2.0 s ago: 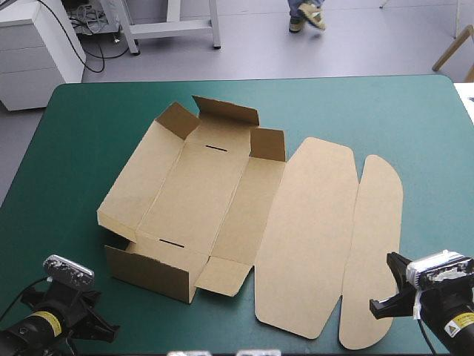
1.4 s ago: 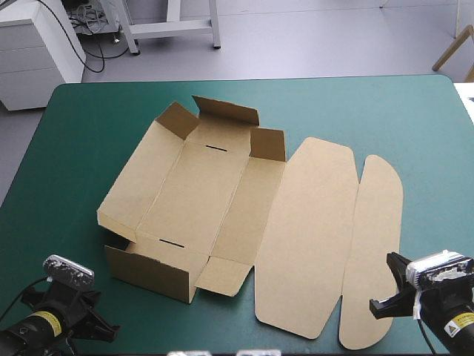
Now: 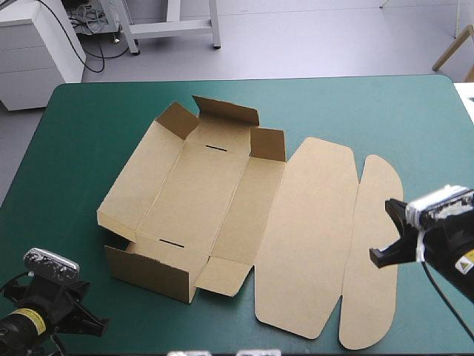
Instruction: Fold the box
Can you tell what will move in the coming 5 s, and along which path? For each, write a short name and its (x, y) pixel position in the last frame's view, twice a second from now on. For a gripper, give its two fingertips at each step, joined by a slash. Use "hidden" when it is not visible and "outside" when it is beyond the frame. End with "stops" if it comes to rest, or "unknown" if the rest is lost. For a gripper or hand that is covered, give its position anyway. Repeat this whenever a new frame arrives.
brown cardboard box: (256, 220) (256, 220) (256, 220) (256, 220) (255, 219) (255, 219) (252, 222) (247, 227) (242, 233) stops
right gripper: (387, 205)/(391, 200) (348, 134)/(350, 129) (310, 104)/(310, 99) (288, 112)/(288, 107) (276, 127)/(277, 123) (265, 143)/(266, 138) (253, 152)/(255, 148) (242, 156)/(244, 152) (230, 160)/(232, 157) (229, 166)/(231, 153) (235, 147)/(233, 134)

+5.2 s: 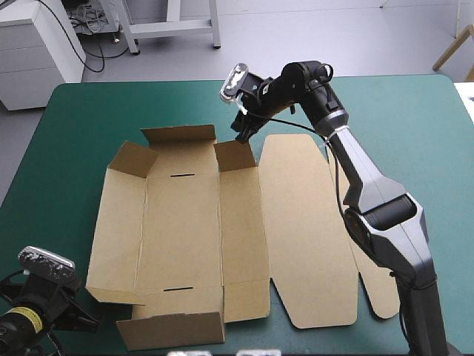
left gripper: (77, 281)/(81, 286) (77, 281)/(81, 286) (77, 281)/(81, 286) (75, 264)/(79, 269) (85, 230)/(88, 234) (99, 193)/(101, 197) (43, 194)/(45, 199) (23, 195)/(26, 201) (41, 189)/(58, 200) (65, 207)/(84, 215) (89, 225)/(111, 230)
right gripper: (238, 136)/(235, 125) (271, 116)/(274, 100) (329, 136)/(335, 120) (377, 190)/(382, 180) (389, 209)/(393, 201) (389, 206)/(393, 198) (390, 208)/(393, 201) (390, 208)/(393, 200) (387, 209)/(391, 202) stops

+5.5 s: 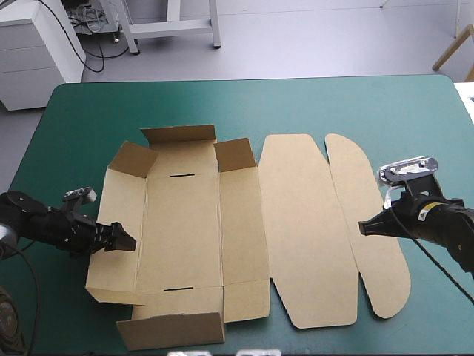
brown cardboard box: (241, 234) (243, 234) (245, 233) (254, 230) (251, 235) (234, 244) stops
left gripper: (112, 243)/(136, 244) (121, 244)/(135, 244) (129, 235)/(134, 234) (144, 177)/(148, 180) (180, 142)/(182, 146) (203, 139)/(203, 144) (202, 147)/(202, 151) (204, 153)/(204, 158) stops
right gripper: (384, 213)/(387, 205) (383, 209)/(387, 202) (383, 201)/(387, 194) (391, 180)/(395, 172) (400, 176)/(404, 169) (404, 177)/(408, 170) (404, 177)/(408, 170) (402, 166)/(406, 158) (387, 122)/(390, 115) (354, 85)/(357, 78) (325, 92)/(328, 86)

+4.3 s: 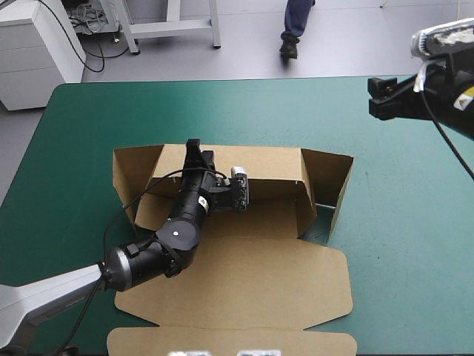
brown cardboard box: (233, 248) (233, 248) (233, 248) (232, 248) (231, 249) (230, 249) (230, 249) (230, 249) (230, 249) (230, 250) (235, 257)
left gripper: (204, 153)/(204, 158) (204, 153)/(204, 158) (204, 153)/(204, 158) (204, 153)/(204, 158) (204, 153)/(204, 158) (204, 153)/(204, 158) (204, 153)/(204, 158) (204, 153)/(204, 158) (203, 153)/(203, 158) (202, 153)/(202, 159) (207, 162)/(208, 170)
right gripper: (369, 87)/(372, 80) (332, 83)/(335, 75) (316, 107)/(319, 101) (318, 136)/(321, 129) (317, 166)/(320, 159) (311, 185)/(313, 178) (301, 197)/(303, 191) (292, 209)/(293, 203) (287, 209)/(290, 201) (285, 202)/(291, 190) (286, 199)/(291, 188)

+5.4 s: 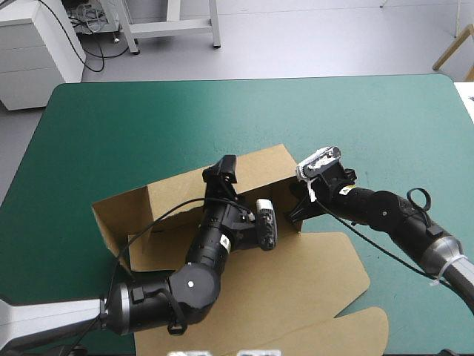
brown cardboard box: (241, 265) (241, 265) (241, 265) (253, 259) (269, 252) (285, 245) (284, 238) (281, 232) (278, 225) stops
left gripper: (212, 170)/(214, 182) (241, 175)/(240, 224) (185, 130)/(210, 180) (146, 119)/(173, 156) (116, 118)/(138, 139) (85, 116)/(102, 122) (80, 115)/(96, 119) (81, 114)/(96, 118) (82, 115)/(97, 119) (93, 136)/(104, 141) (104, 157)/(111, 163)
right gripper: (287, 197)/(291, 188) (287, 197)/(291, 188) (287, 197)/(291, 188) (299, 192)/(303, 183) (314, 185)/(318, 178) (330, 178)/(332, 172) (329, 158)/(331, 152) (325, 135)/(327, 128) (321, 115)/(324, 107) (323, 131)/(328, 123) (326, 146)/(333, 139)

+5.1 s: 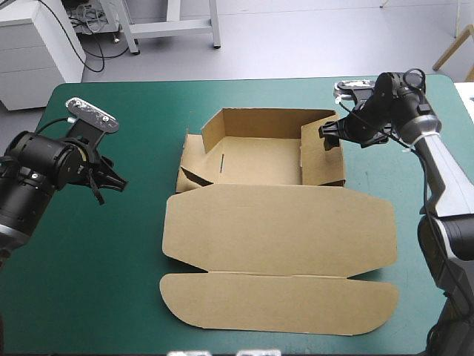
brown cardboard box: (278, 225) (278, 225) (293, 230) (320, 217) (342, 193) (342, 189) (338, 188) (332, 187) (331, 195) (328, 195) (324, 185)
left gripper: (106, 160)/(112, 165) (107, 162)/(113, 167) (107, 162)/(113, 167) (81, 164)/(84, 168) (54, 167)/(57, 170) (78, 178)/(80, 182) (132, 182)/(132, 187) (180, 178)/(180, 184) (191, 162)/(191, 168) (200, 147)/(200, 153) (202, 139)/(203, 145)
right gripper: (326, 148)/(333, 141) (321, 159)/(348, 157) (331, 157)/(340, 155) (359, 139)/(364, 137) (404, 116)/(409, 114) (409, 110)/(414, 108) (408, 108)/(413, 106) (404, 105)/(409, 103) (393, 107)/(399, 105) (385, 105)/(390, 103) (382, 99)/(387, 96)

